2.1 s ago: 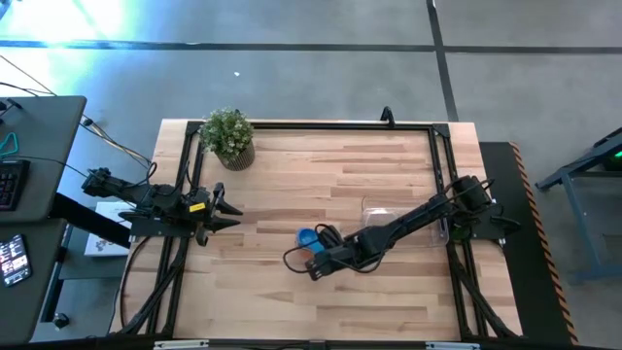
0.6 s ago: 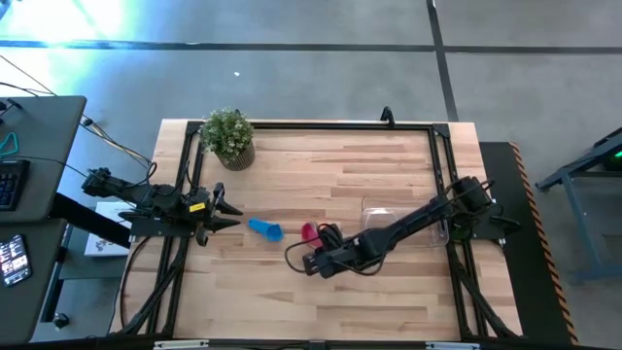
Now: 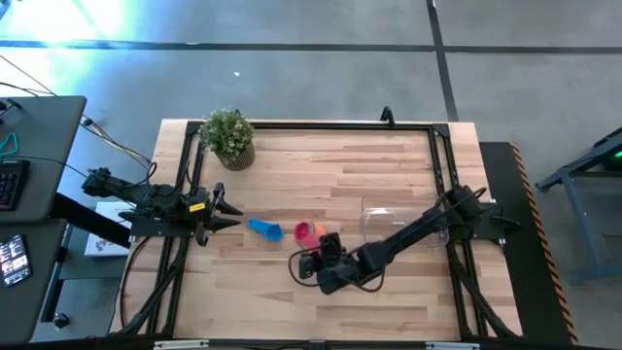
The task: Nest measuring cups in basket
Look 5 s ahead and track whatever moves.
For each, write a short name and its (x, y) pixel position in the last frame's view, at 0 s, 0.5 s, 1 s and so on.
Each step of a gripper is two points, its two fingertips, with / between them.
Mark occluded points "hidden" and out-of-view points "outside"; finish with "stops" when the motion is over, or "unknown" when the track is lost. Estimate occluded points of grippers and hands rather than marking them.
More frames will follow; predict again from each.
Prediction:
pink measuring cup: (308, 238) (310, 241) (311, 243) (314, 247) (315, 251) (315, 253) (316, 254) (314, 253) stops
orange measuring cup: (317, 239) (315, 242) (314, 244) (315, 248) stops
robot's right gripper: (302, 254)/(302, 254) (301, 259)/(302, 259) (302, 260)/(304, 260) (303, 265)/(309, 264) (305, 272)/(313, 272) (312, 271)/(320, 270) (324, 269)/(333, 270) (323, 266)/(333, 266) (316, 263)/(326, 263) (319, 266)/(329, 266) (311, 269)/(321, 268)

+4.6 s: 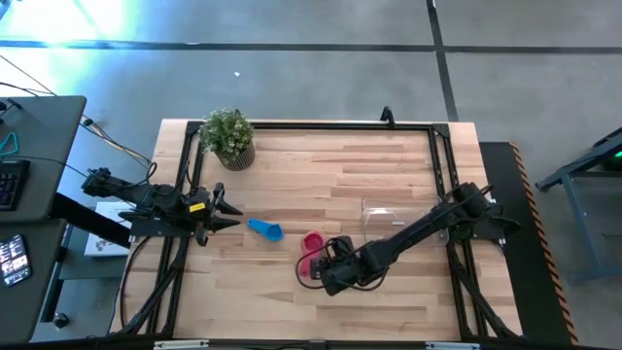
blue measuring cup: (266, 229) (266, 229) (266, 229) (266, 229) (266, 229) (268, 229) (271, 229) (271, 232) (274, 234) (286, 232) (307, 250)
robot's right gripper: (318, 267)/(329, 266) (311, 265)/(321, 263) (300, 220)/(307, 210) (278, 220)/(282, 209) (274, 233)/(278, 223) (278, 232)/(282, 222) (281, 233)/(284, 225) (283, 231)/(283, 230) (287, 233)/(287, 233) (296, 227)/(296, 226) (313, 237)/(313, 237)

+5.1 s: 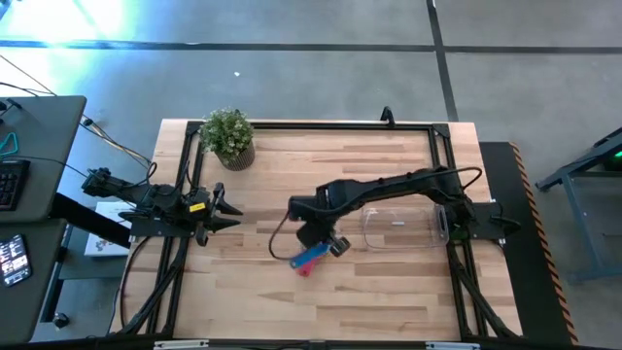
robot's right gripper: (314, 242)/(314, 241) (313, 245)/(312, 245) (310, 242)/(309, 242) (312, 243)/(311, 242) (311, 243)/(307, 241) (313, 244)/(305, 238) (296, 246)/(292, 236) (277, 232)/(279, 222) (280, 238)/(285, 227) (284, 235)/(287, 223) (314, 214)/(316, 204)

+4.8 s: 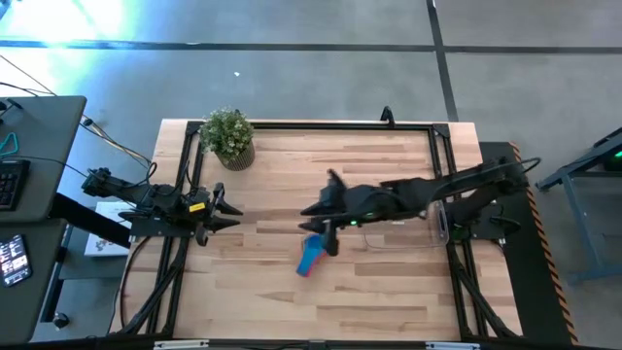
robot's right gripper: (298, 226)/(300, 215) (330, 214)/(332, 207) (341, 229)/(343, 227) (329, 250)/(332, 250) (316, 267)/(321, 268) (308, 265)/(316, 267) (300, 262)/(309, 264) (295, 257)/(303, 259) (298, 259)/(300, 259) (299, 257)/(300, 257) (296, 255)/(298, 255)

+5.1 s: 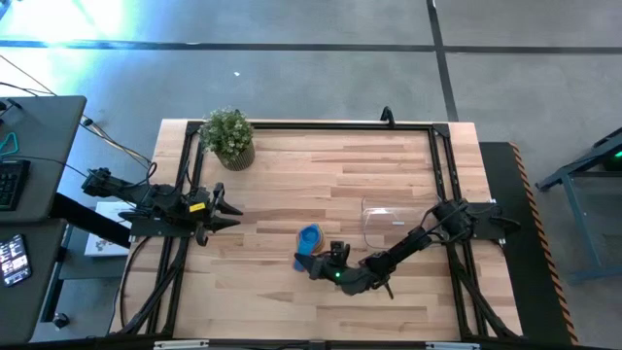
blue measuring cup: (307, 246) (318, 230) (350, 213) (382, 186) (400, 187) (399, 206) (393, 218) (391, 221) (390, 224) stops
pink measuring cup: (308, 247) (319, 231) (350, 214) (382, 187) (400, 188) (399, 207) (393, 219) (392, 221) (391, 224) stops
orange measuring cup: (309, 245) (319, 231) (350, 214) (382, 187) (400, 187) (399, 206) (394, 217) (393, 219) (393, 222) stops
robot's right gripper: (295, 254)/(297, 254) (303, 239)/(304, 238) (332, 222)/(332, 222) (369, 196)/(369, 195) (396, 195)/(397, 194) (398, 223)/(398, 221) (395, 235)/(396, 234) (393, 234)/(394, 233) (392, 238)/(393, 237) stops

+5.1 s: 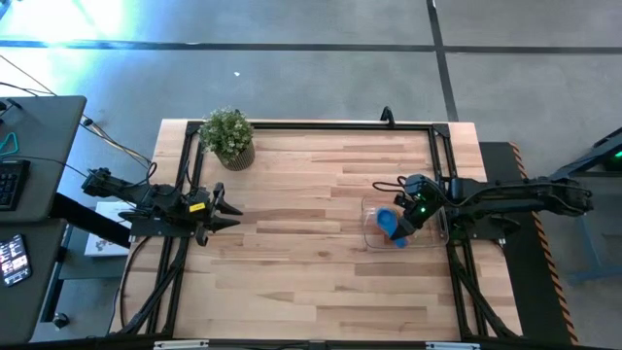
robot's left gripper: (243, 216)/(240, 223) (243, 216)/(240, 223) (243, 216)/(240, 223) (243, 216)/(240, 223) (243, 216)/(240, 223) (243, 216)/(240, 223) (243, 216)/(240, 223) (243, 216)/(240, 223) (243, 216)/(240, 223) (200, 269)/(191, 272) (190, 273)/(180, 275)
robot's right gripper: (390, 239)/(394, 236) (393, 237)/(398, 234) (396, 234)/(400, 232) (386, 193)/(386, 181) (402, 186)/(402, 171) (402, 191)/(403, 176) (390, 195)/(392, 182) stops

